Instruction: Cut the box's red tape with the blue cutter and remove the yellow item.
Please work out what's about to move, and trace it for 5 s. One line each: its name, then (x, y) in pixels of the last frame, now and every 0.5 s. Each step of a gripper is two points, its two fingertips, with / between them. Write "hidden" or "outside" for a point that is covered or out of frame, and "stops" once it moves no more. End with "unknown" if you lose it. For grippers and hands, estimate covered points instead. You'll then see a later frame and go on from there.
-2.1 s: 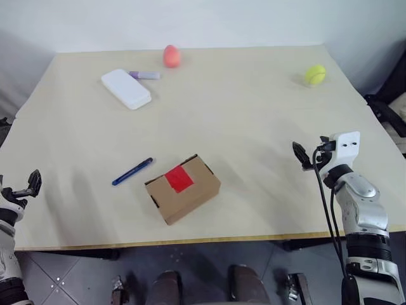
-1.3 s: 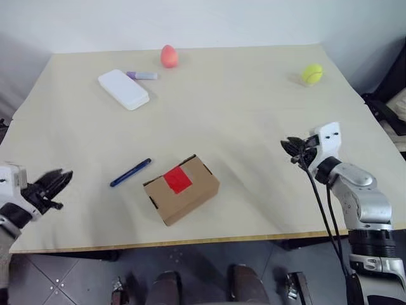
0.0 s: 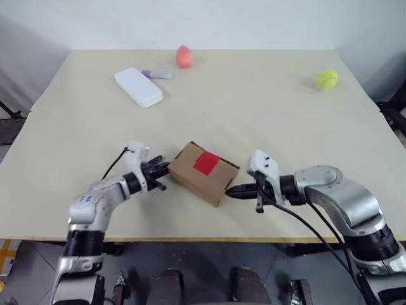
cardboard box with red tape: (204, 173) (223, 176) (232, 172) (228, 172) (228, 172) (228, 172) (228, 172) (227, 172) (222, 172) stops
blue cutter: hidden hidden hidden (140, 168) (140, 168) (140, 168) (140, 168) (137, 170) (136, 190) (145, 211) (147, 215)
left gripper: (171, 166)/(169, 163) (192, 162)/(191, 158) (197, 159)/(195, 158) (145, 164)/(132, 152) (92, 188)/(71, 171) (101, 188)/(84, 170) (138, 177)/(129, 161) (133, 175)/(132, 171) (131, 196)/(129, 191) (138, 217)/(137, 210) (140, 221)/(139, 214)
right gripper: (225, 193)/(227, 191) (237, 201)/(239, 199) (275, 188)/(277, 186) (279, 164)/(289, 148) (265, 159)/(276, 136) (264, 160)/(275, 135) (267, 165)/(282, 140) (262, 163)/(275, 137) (225, 172)/(233, 148) (179, 203)/(186, 191) (165, 211)/(173, 199)

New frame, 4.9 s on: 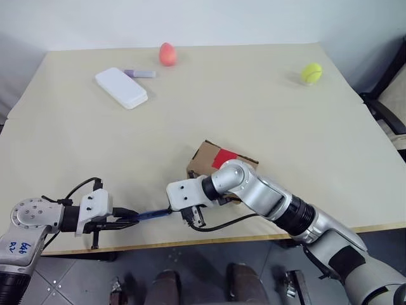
blue cutter: (147, 215) (148, 215) (149, 214) (153, 213) (153, 213) (157, 192) (163, 157) (173, 143) (176, 145) (175, 143) (182, 136)
left gripper: (140, 221)/(139, 214) (141, 220)/(140, 214) (143, 220)/(143, 213) (146, 219)/(145, 213) (146, 219)/(145, 213) (149, 199)/(148, 193) (155, 166)/(152, 160) (165, 154)/(161, 148) (170, 156)/(166, 150) (168, 153)/(162, 144) (169, 157)/(158, 141)
right gripper: (167, 210)/(175, 198) (156, 215)/(164, 202) (148, 219)/(154, 207) (157, 215)/(160, 208) (153, 215)/(155, 210) (158, 191)/(163, 184) (168, 152)/(178, 139) (170, 146)/(181, 131) (166, 151)/(175, 137) (172, 147)/(177, 139) (183, 137)/(187, 129)

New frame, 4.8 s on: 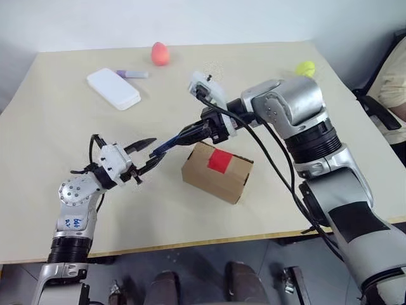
cardboard box with red tape: (218, 172) (220, 172) (222, 172) (222, 172) (224, 172) (225, 173) (230, 173) (233, 174) stops
blue cutter: (173, 142) (195, 127) (217, 113) (233, 115) (234, 134) (238, 142) (245, 143) (249, 146) (255, 150) stops
left gripper: (166, 152)/(157, 139) (174, 164)/(161, 145) (192, 169)/(176, 144) (207, 166)/(203, 159) (209, 170)/(208, 167) (212, 170)/(210, 168) (217, 170)/(216, 167) (221, 170)/(220, 168) (223, 170)/(222, 168) stops
right gripper: (174, 143)/(178, 135) (196, 128)/(200, 121) (219, 115)/(223, 109) (234, 118)/(239, 112) (234, 138)/(240, 132) (237, 145)/(243, 139) (244, 147)/(250, 140) (251, 152)/(258, 143) (260, 158)/(268, 148) (266, 161)/(274, 150) (264, 160)/(272, 149)

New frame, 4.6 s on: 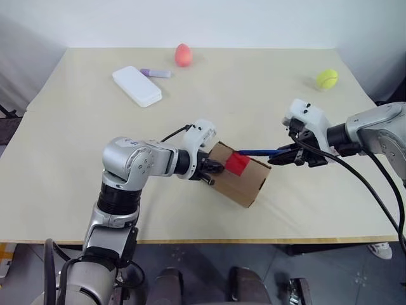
cardboard box with red tape: (235, 174) (235, 174) (234, 173) (233, 173) (232, 173) (234, 173) (230, 171) (230, 168) (229, 167) (226, 167) (224, 166)
blue cutter: (260, 152) (257, 151) (254, 149) (252, 148) (251, 148) (258, 152) (256, 151) (252, 139) (248, 142) (243, 139) (236, 139)
left gripper: (225, 169)/(223, 166) (225, 168)/(223, 166) (225, 168)/(223, 165) (224, 168)/(223, 165) (224, 168)/(223, 165) (225, 168)/(224, 166) (223, 166)/(222, 164) (223, 165)/(222, 163) (221, 165)/(220, 163) (218, 165)/(217, 163) (209, 167)/(208, 165)
right gripper: (267, 161)/(275, 151) (263, 159)/(272, 149) (259, 157)/(268, 147) (257, 157)/(266, 146) (256, 158)/(265, 146) (264, 163)/(273, 152) (261, 159)/(270, 149) (257, 149)/(267, 138) (252, 151)/(261, 140) (248, 148)/(257, 137) (242, 149)/(251, 137)

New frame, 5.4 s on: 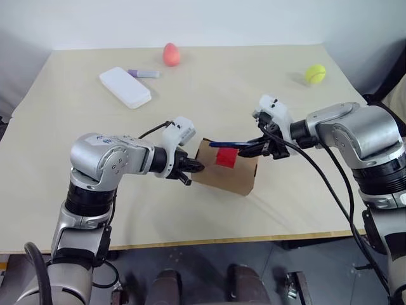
cardboard box with red tape: (225, 166) (225, 166) (225, 166) (227, 169) (229, 171) (230, 171) (230, 171) (231, 171) (232, 171) (232, 171) (228, 169)
blue cutter: (232, 145) (234, 142) (239, 143) (247, 146) (254, 149) (258, 150) (262, 151) (264, 149) (264, 152) (264, 153) (256, 149)
right gripper: (238, 154)/(247, 143) (239, 151)/(248, 140) (244, 151)/(253, 140) (253, 156)/(263, 144) (262, 159)/(271, 147) (267, 160)/(276, 148) (271, 161)/(280, 149) (274, 159)/(283, 148) (273, 163)/(282, 151) (272, 164)/(281, 152) (263, 160)/(272, 147)

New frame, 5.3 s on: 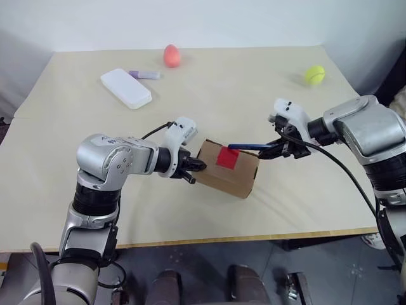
blue cutter: (251, 147) (242, 144) (254, 150) (263, 152) (264, 147) (267, 151) (264, 147) (265, 150) (267, 152) (256, 151) (242, 148)
right gripper: (257, 157)/(266, 145) (248, 154)/(257, 142) (262, 160)/(271, 148) (272, 163)/(281, 150) (274, 159)/(282, 146) (276, 162)/(285, 149) (273, 158)/(281, 146) (275, 161)/(283, 149) (277, 165)/(285, 152) (265, 162)/(273, 149) (249, 158)/(258, 146)

